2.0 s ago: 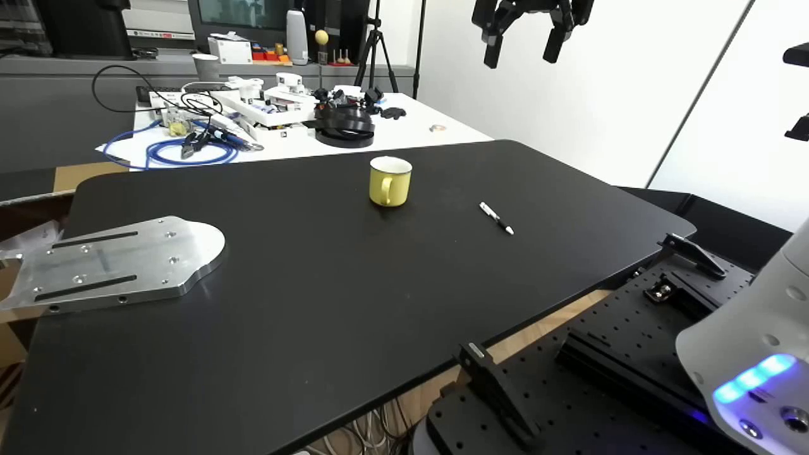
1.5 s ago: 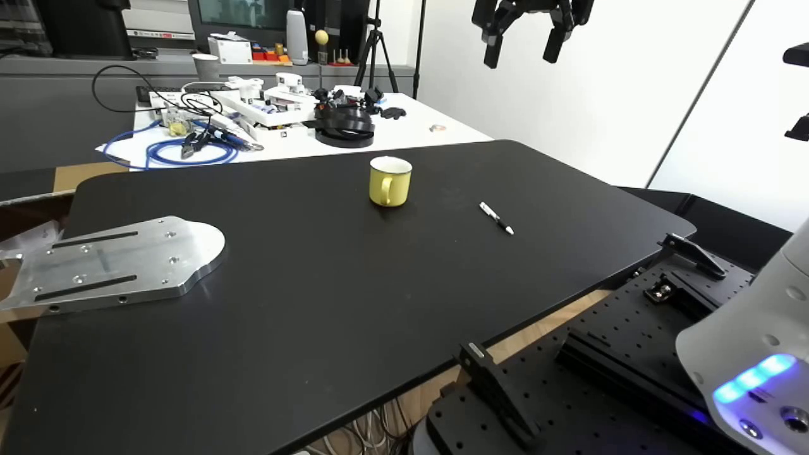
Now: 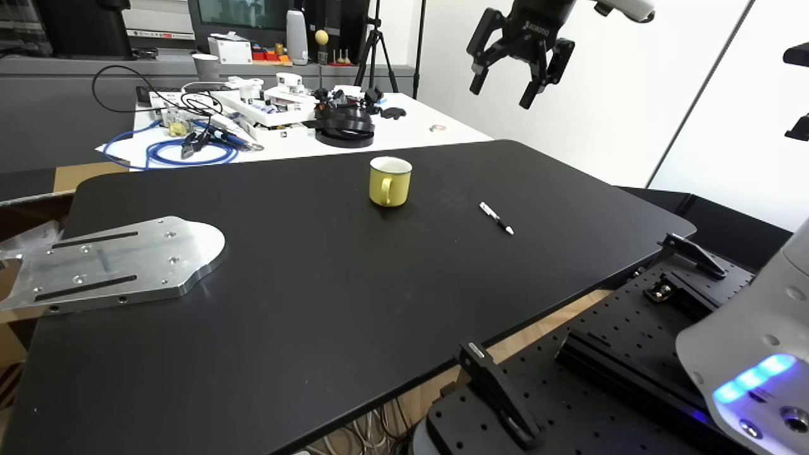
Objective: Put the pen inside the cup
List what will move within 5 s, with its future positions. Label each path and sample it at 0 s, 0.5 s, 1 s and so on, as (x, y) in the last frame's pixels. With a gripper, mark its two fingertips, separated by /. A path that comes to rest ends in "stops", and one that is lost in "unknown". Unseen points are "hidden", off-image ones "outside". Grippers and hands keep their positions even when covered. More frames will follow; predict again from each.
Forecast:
gripper: (520, 106)/(475, 93) (506, 145)/(464, 137) (498, 168)/(461, 163) (504, 202)/(467, 201) (512, 218)/(476, 217) (512, 218)/(476, 217) (512, 217)/(476, 217) (514, 210)/(480, 211) (508, 207)/(475, 209) (505, 211)/(472, 213) (502, 213)/(470, 216)

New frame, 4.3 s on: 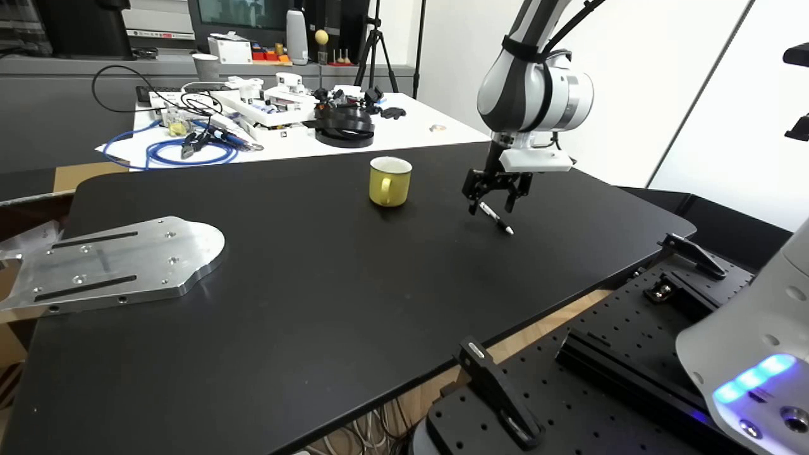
black and white pen: (497, 219) (497, 219) (497, 219) (497, 221) (493, 220) (489, 213) (482, 195) (464, 176) (447, 151) (435, 132) (423, 127)
gripper: (506, 210)/(473, 212) (503, 212)/(471, 214) (500, 215)/(469, 217) (488, 215)/(474, 216) (484, 215)/(479, 215) (483, 212)/(478, 213) (477, 191)/(471, 191) (459, 172)/(453, 172) (443, 153)/(436, 152) (436, 140)/(429, 140) (425, 135)/(418, 134)

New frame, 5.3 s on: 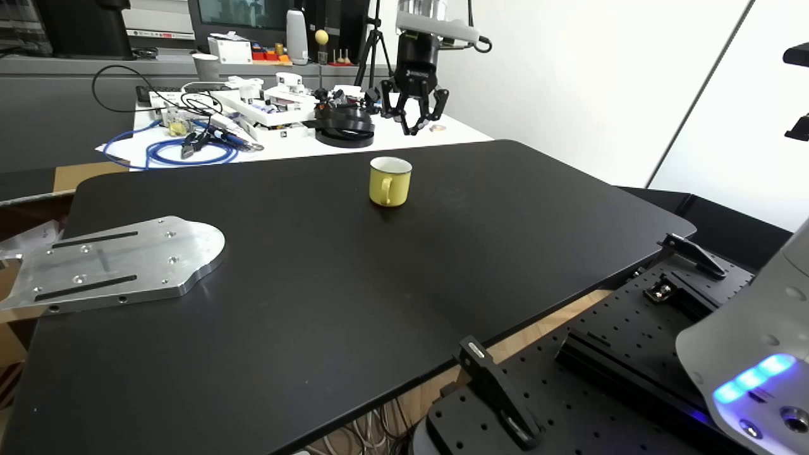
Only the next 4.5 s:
black and white pen: (415, 124) (403, 123) (400, 126) (397, 134) (392, 142) (388, 149) (387, 153) (388, 164) (390, 175) (391, 181)
gripper: (413, 139)/(406, 138) (401, 138)/(394, 136) (400, 140)/(393, 138) (400, 148)/(393, 146) (392, 155)/(385, 152) (389, 159)/(383, 156) (388, 161)/(381, 158) (392, 163)/(377, 156) (398, 157)/(365, 141) (403, 134)/(368, 116)

